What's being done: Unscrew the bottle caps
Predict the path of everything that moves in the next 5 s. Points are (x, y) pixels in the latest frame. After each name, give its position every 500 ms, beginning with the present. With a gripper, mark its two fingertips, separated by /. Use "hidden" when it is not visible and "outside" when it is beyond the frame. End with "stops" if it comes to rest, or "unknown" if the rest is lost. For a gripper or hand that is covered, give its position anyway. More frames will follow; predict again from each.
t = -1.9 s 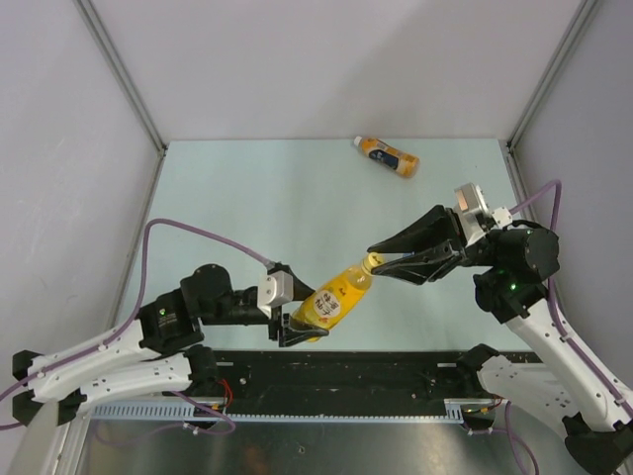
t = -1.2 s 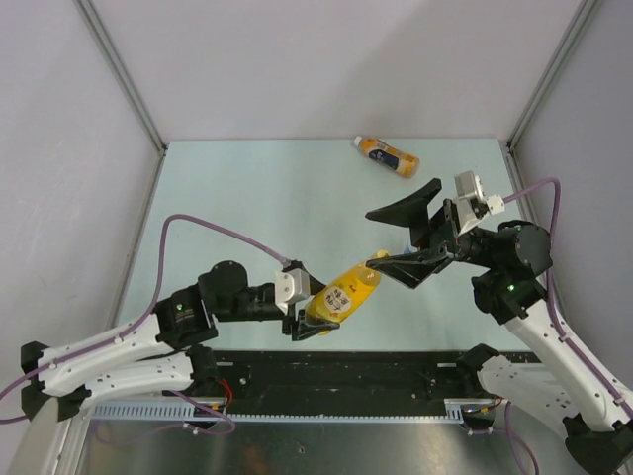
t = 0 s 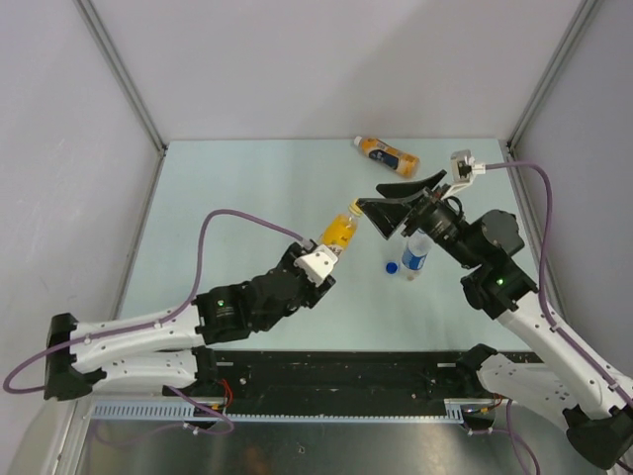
yellow juice bottle: (334, 238) (333, 235) (330, 237) (332, 241) (334, 254) (337, 285) (341, 300) (338, 298) (336, 295) (334, 289) (335, 279)
yellow bottle cap: (356, 207) (354, 203) (352, 205) (354, 205) (359, 213) (369, 240) (374, 260) (370, 258) (370, 278) (377, 343) (373, 353)
robot's left gripper: (309, 256)/(328, 274) (304, 251)/(326, 266) (302, 252)/(322, 268) (302, 252)/(323, 268) (315, 263)/(331, 285) (333, 292)/(338, 319) (339, 307)/(338, 335) (337, 302)/(336, 330) (333, 300)/(332, 329) (330, 288)/(333, 316) (326, 275)/(334, 302)
robot's right gripper: (358, 199)/(377, 186) (356, 194)/(373, 193) (353, 198)/(360, 198) (352, 198)/(357, 196) (358, 208)/(361, 203) (367, 241)/(366, 232) (375, 261)/(371, 249) (376, 257)/(373, 246) (370, 246)/(365, 209) (366, 234)/(368, 200) (369, 252)/(362, 212)

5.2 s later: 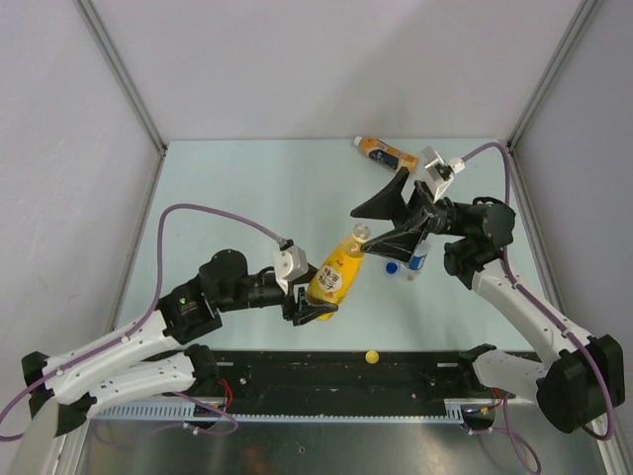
yellow juice bottle: (335, 274) (339, 276) (342, 279) (346, 279) (354, 275) (363, 272) (360, 277) stops
robot's left gripper: (331, 279)/(338, 305) (334, 282)/(340, 307) (330, 272)/(341, 311) (312, 255)/(331, 292) (314, 256)/(333, 292) (317, 258)/(334, 295) (318, 259)/(335, 297) (316, 259)/(333, 296) (324, 261)/(345, 290) (295, 229)/(318, 238) (281, 225)/(301, 226)
robot's right gripper: (361, 245)/(351, 213) (349, 242)/(346, 234) (349, 248)/(346, 236) (342, 250)/(343, 240) (348, 243)/(354, 235) (363, 241)/(372, 236) (357, 252)/(366, 246) (352, 259)/(379, 239) (344, 231)/(374, 210) (385, 163)/(415, 160) (397, 138)/(423, 142)

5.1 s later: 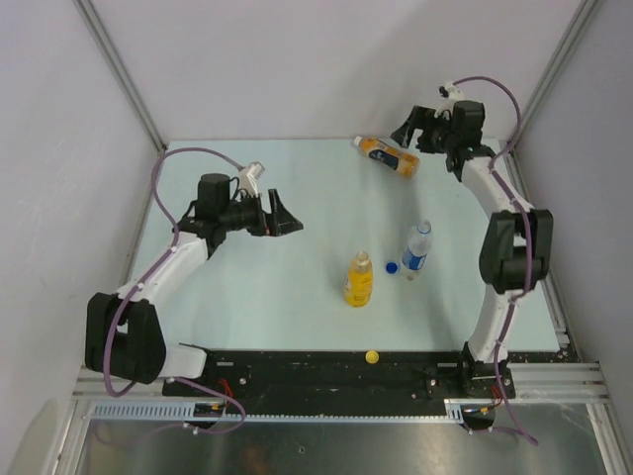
orange bottle with dark blue label: (388, 156) (385, 158) (388, 146) (400, 115) (412, 84) (396, 103) (366, 145) (346, 183) (338, 191) (333, 192) (312, 191)
robot's left gripper: (282, 225)/(302, 226) (285, 234)/(305, 234) (284, 233)/(304, 233) (282, 226)/(302, 229) (275, 215)/(295, 224) (267, 196)/(285, 212) (297, 187)/(308, 205) (324, 187)/(337, 200) (340, 187)/(351, 199) (347, 186)/(354, 195) (325, 182)/(336, 194)
robot's right gripper: (393, 136)/(418, 140) (385, 147)/(409, 147) (374, 168)/(397, 160) (384, 166)/(400, 161) (411, 96)/(428, 94) (378, 127)/(390, 123) (356, 172)/(363, 166) (348, 199)/(350, 196) (340, 210)/(341, 206) (334, 212)/(336, 207) (343, 211)/(348, 203)

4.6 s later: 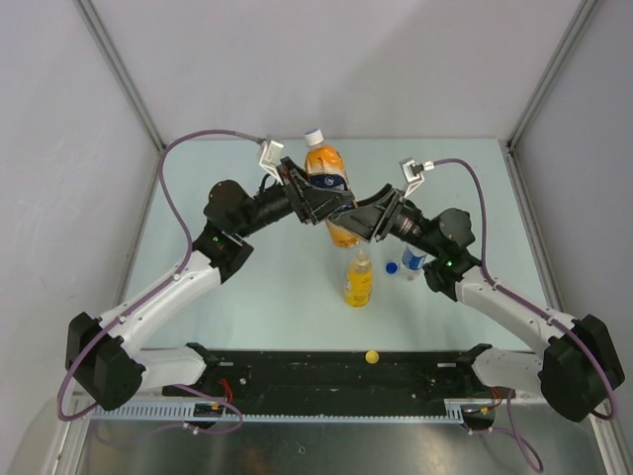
orange bottle with dark blue label: (332, 191) (304, 191) (294, 221) (299, 237) (296, 241) (295, 241) (293, 242) stops
robot's left gripper: (346, 185)/(353, 194) (312, 181)/(326, 194) (298, 214)/(313, 226) (303, 229)/(316, 241) (300, 234)/(314, 245) (297, 236)/(312, 247) (296, 236)/(310, 247) stops
robot's right gripper: (332, 215)/(334, 208) (350, 206)/(356, 198) (337, 193)/(348, 185) (302, 185)/(313, 178) (291, 182)/(301, 178) (290, 186)/(306, 181) (292, 191)/(306, 188) (288, 186)/(300, 186) (287, 184)/(298, 184) (289, 187)/(296, 187) (288, 191)/(295, 190)

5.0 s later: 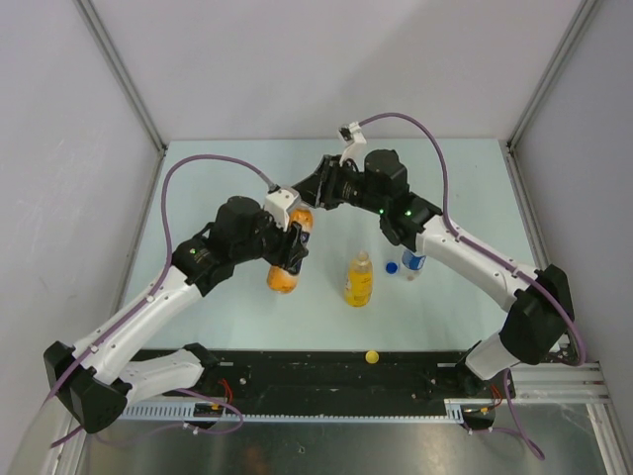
orange bottle with dark blue label: (291, 246) (296, 255) (301, 263) (305, 267) (308, 259) (301, 246) (284, 234) (281, 235) (280, 235) (282, 236) (294, 243)
robot's left gripper: (293, 240)/(308, 251) (309, 250)/(320, 263) (320, 262)/(323, 278) (321, 261)/(323, 277) (322, 257)/(325, 274) (310, 238)/(319, 253) (287, 225)/(302, 236) (279, 226)/(297, 236) (276, 227)/(293, 236) (275, 228)/(293, 237) (297, 232)/(312, 244)
robot's right gripper: (289, 192)/(295, 190) (302, 199)/(305, 196) (316, 211)/(311, 203) (325, 213)/(317, 204) (338, 193)/(325, 178) (333, 168)/(341, 162) (308, 172)/(331, 170) (290, 177)/(312, 177) (291, 183)/(299, 183) (294, 183)/(299, 183) (310, 187)/(314, 185)

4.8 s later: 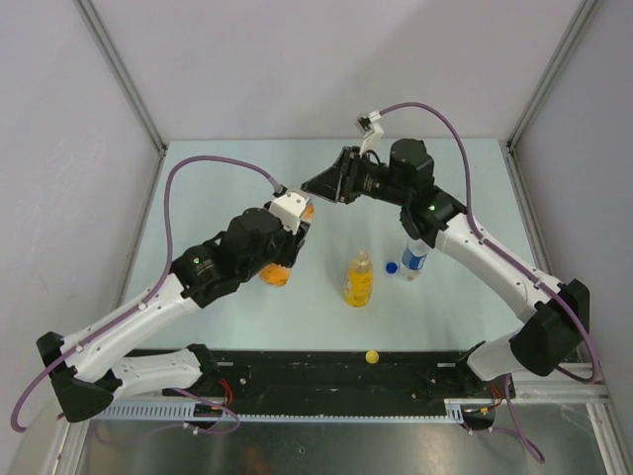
orange bottle with dark blue label: (288, 239) (306, 249) (319, 266) (321, 273) (315, 261) (306, 244) (300, 230) (299, 228) (298, 228) (304, 234) (316, 249)
robot's left gripper: (288, 230)/(304, 240) (315, 241)/(327, 256) (337, 270)/(338, 290) (337, 269)/(339, 289) (326, 258)/(332, 277) (311, 234)/(323, 249) (302, 221)/(317, 233) (298, 219)/(314, 230) (297, 218)/(313, 229) (303, 220)/(318, 233) (330, 241)/(338, 258)
robot's right gripper: (303, 186)/(308, 184) (320, 194)/(320, 189) (339, 224)/(334, 215) (345, 231)/(329, 204) (347, 221)/(332, 189) (336, 188)/(335, 167) (313, 169)/(330, 164) (292, 174)/(309, 171) (295, 181)/(304, 178) (306, 183)/(312, 180) (322, 205)/(321, 196)

